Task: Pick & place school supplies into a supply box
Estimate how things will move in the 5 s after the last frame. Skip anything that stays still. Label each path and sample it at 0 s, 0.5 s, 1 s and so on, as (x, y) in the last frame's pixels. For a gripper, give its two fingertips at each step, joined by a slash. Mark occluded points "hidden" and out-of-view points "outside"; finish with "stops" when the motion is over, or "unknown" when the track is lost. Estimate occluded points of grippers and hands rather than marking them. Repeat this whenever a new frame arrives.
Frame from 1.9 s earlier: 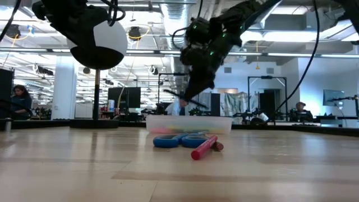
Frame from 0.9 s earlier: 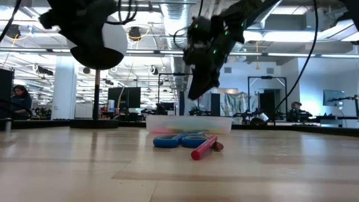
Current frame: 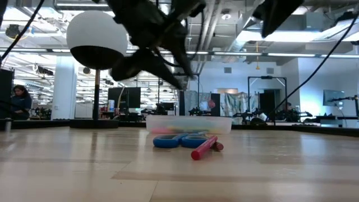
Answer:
blue scissors: (183, 139) (183, 139) (183, 139) (184, 139) (186, 140) (184, 140) (171, 140) (159, 140) (163, 140) (166, 140) (168, 141)
yellow pencil: (212, 142) (212, 142) (212, 142) (222, 142) (248, 142) (265, 143) (263, 142) (247, 137) (241, 137) stops
red crayon: (204, 148) (204, 148) (204, 148) (206, 148) (209, 150) (211, 150) stops
robot's left gripper: (183, 87)/(193, 79) (190, 99)/(202, 90) (176, 116)/(189, 108) (167, 128)/(179, 123) (178, 149)/(197, 140) (169, 151)/(186, 145) (143, 149)/(155, 148) (113, 151)/(120, 153) (110, 150)/(112, 154) (113, 150)/(111, 154) (115, 151)/(112, 154)
robot's right gripper: (268, 35)/(263, 38) (306, 1)/(300, 6) outside outside outside (329, 7)/(323, 12) stops

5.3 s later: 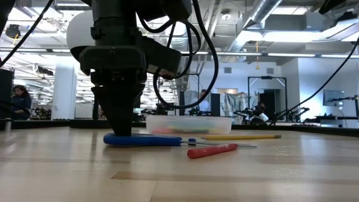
blue scissors: (169, 141) (172, 138) (176, 121) (178, 98) (180, 98) (179, 106) (179, 110) (179, 118) (178, 122) stops
robot's left gripper: (115, 151)/(114, 153) (125, 142)/(124, 144) (138, 126)/(138, 127) (154, 93)/(157, 94) (166, 97)/(169, 99) (163, 105)/(166, 106) (160, 107)/(166, 108) (163, 105)/(169, 106) (171, 72)/(175, 73) (148, 52)/(152, 50) (124, 45)/(126, 37)
robot's right gripper: (328, 8)/(322, 12) (328, 7)/(322, 12) (328, 17)/(322, 21) (329, 26)/(323, 28) (328, 23)/(322, 26) (327, 22)/(322, 26) (326, 20)/(321, 24) (326, 17)/(320, 21) (308, 29)/(300, 32) (263, 64)/(257, 67) (259, 114)/(253, 115)

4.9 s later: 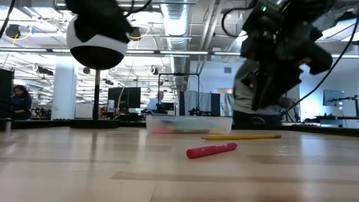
yellow pencil: (241, 137) (242, 137) (242, 137) (242, 136) (243, 136) (240, 133) (226, 119) (200, 97) (192, 106) (189, 110) (193, 112)
robot's left gripper: (131, 40)/(134, 32) (118, 49)/(120, 42) (117, 52)/(120, 45) stops
robot's right gripper: (260, 107)/(254, 108) (263, 138)/(257, 137) (265, 144)/(263, 144) (266, 144)/(266, 144) (268, 144)/(268, 144) (263, 138)/(262, 138) (246, 121)/(246, 121) (214, 98)/(214, 98) (204, 114)/(204, 114) (199, 109)/(199, 109) (204, 110)/(204, 110)

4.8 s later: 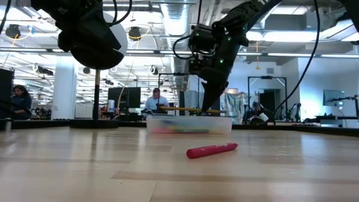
yellow pencil: (192, 109) (193, 115) (194, 118) (193, 118) (193, 118) stops
robot's left gripper: (116, 54)/(120, 48) (116, 54)/(120, 48) (116, 54)/(120, 48) (116, 53)/(120, 48) (115, 55)/(119, 50) (115, 55)/(119, 50) (114, 56)/(118, 51) (114, 62)/(118, 58) (114, 73)/(119, 70) stops
robot's right gripper: (204, 110)/(204, 110) (202, 110)/(203, 110) (198, 108)/(199, 108) (193, 119)/(193, 119) (191, 117)/(191, 117) (189, 116)/(189, 116) (186, 113)/(186, 113) (185, 114)/(186, 113) (185, 115)/(187, 114) (185, 120)/(186, 120) (185, 120)/(185, 120)

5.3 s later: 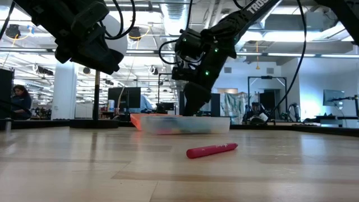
yellow pencil: (190, 120) (183, 110) (182, 111) (183, 125) (183, 125) (183, 125) (183, 125) (183, 125) (183, 125) hidden hidden
red crayon: (211, 150) (211, 150) (211, 150) (211, 150) (211, 150) (211, 150) (211, 150) (211, 150) (214, 150) (224, 150) (226, 149)
robot's left gripper: (113, 73)/(118, 70) (113, 73)/(118, 70) (113, 73)/(118, 70) (112, 74)/(117, 71) (121, 68)/(125, 62) (139, 39)/(142, 27) (161, 31)/(165, 12) (201, 82)/(211, 69) (217, 127)/(230, 121) (198, 157)/(212, 157) (195, 158)/(200, 162)
robot's right gripper: (183, 119)/(183, 119) (175, 109)/(175, 108) (176, 111)/(176, 111) (176, 111)/(175, 110) (200, 93)/(199, 93) (220, 56)/(218, 58) (238, 40)/(235, 44) (295, 26)/(291, 32) (325, 20)/(318, 26) (339, 20)/(332, 27) (342, 23)/(334, 29)

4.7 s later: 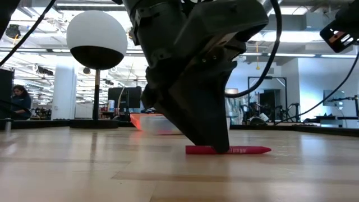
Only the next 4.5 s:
red crayon: (228, 150) (225, 149) (213, 148) (199, 116) (189, 100) (187, 113) (187, 126) stops
robot's left gripper: (199, 157)/(210, 158) (194, 160)/(196, 161) (186, 154)/(186, 155) (210, 95)/(210, 95) (182, 99)/(182, 100) (180, 103)/(182, 104) (207, 64)/(213, 62) (181, 28)/(188, 25) outside outside
robot's right gripper: (341, 19)/(333, 25) (342, 26)/(334, 32) (341, 29)/(334, 35) (341, 29)/(334, 35) (341, 26)/(334, 32) (338, 30)/(331, 36) outside/(352, 45) (345, 27)/(331, 34) outside/(283, 9) outside

